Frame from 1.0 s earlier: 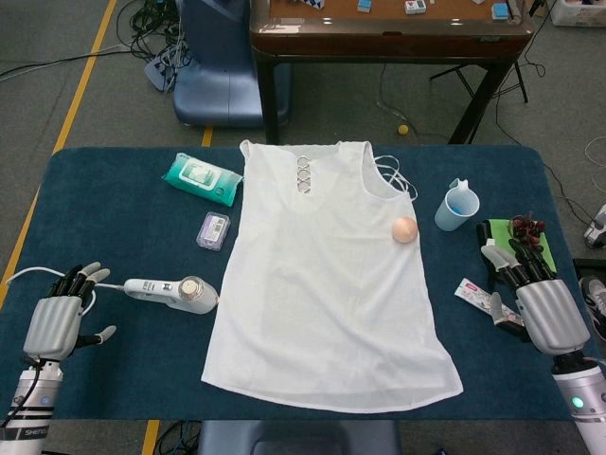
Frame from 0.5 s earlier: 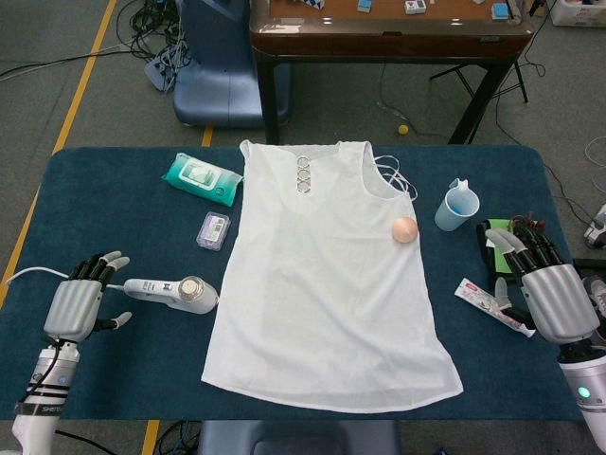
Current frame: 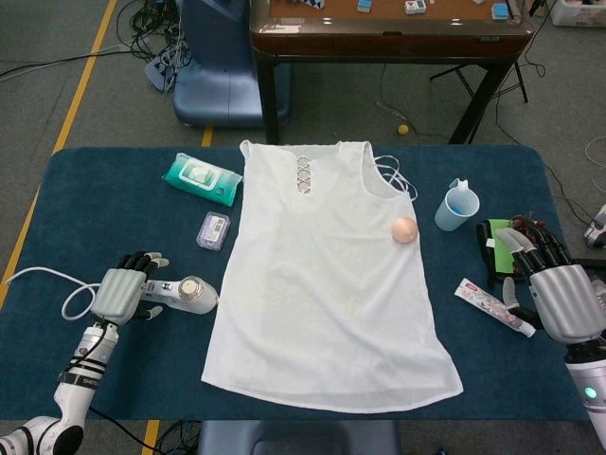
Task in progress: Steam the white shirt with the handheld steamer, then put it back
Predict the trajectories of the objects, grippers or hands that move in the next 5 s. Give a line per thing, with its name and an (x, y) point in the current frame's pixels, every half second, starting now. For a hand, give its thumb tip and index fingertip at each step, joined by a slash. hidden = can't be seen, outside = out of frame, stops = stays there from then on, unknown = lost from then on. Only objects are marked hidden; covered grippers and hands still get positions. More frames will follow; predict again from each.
white handheld steamer: (176, 294) (176, 294) (179, 289) (187, 288) (183, 283) (182, 275) (200, 268) (233, 277) (260, 288) (267, 292) (262, 291)
left robot hand: (161, 308)/(169, 263) (157, 300)/(168, 267) (162, 292)/(170, 271) (173, 295)/(183, 276) (165, 288)/(171, 269) (165, 281)/(167, 261) (185, 277)/(179, 254) (215, 283)/(214, 261) (243, 290)/(246, 270) (252, 293)/(258, 274) (247, 292)/(253, 273)
right robot hand: (508, 279)/(495, 230) (519, 282)/(508, 234) (523, 283)/(512, 236) (520, 283)/(509, 237) (518, 283)/(509, 237) (509, 286)/(498, 240) (475, 297)/(459, 254) (430, 326)/(398, 294) (408, 347)/(376, 320) (381, 369)/(365, 321) (380, 370)/(371, 320)

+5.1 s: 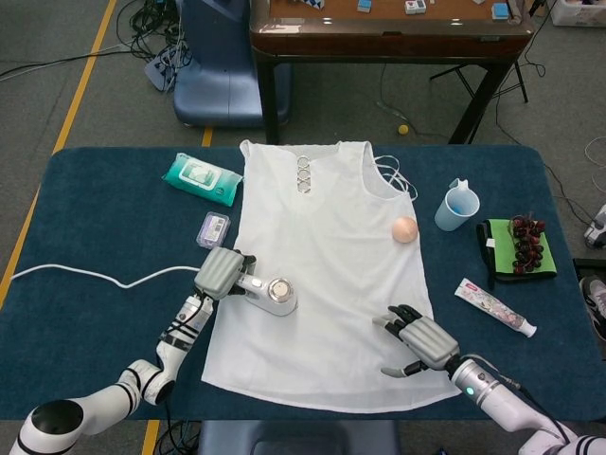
white handheld steamer: (260, 290) (244, 285) (246, 286) (274, 296) (274, 297) (254, 285) (228, 276) (198, 271) (179, 276) (174, 285) (176, 288)
left robot hand: (245, 291)/(251, 273) (229, 287)/(234, 267) (231, 287)/(236, 267) (261, 298)/(266, 277) (260, 299)/(266, 279) (239, 287)/(243, 267) (213, 280)/(216, 259) (184, 275)/(185, 254) (164, 281)/(165, 260) (157, 290)/(165, 246) (159, 296)/(159, 240)
right robot hand: (382, 370)/(373, 320) (383, 370)/(375, 319) (384, 371)/(375, 319) (385, 371)/(377, 319) (385, 371)/(378, 318) (384, 371)/(377, 319) (383, 371)/(375, 318) (382, 364)/(373, 308) (386, 347)/(379, 286) (395, 336)/(391, 273) (412, 326)/(412, 262)

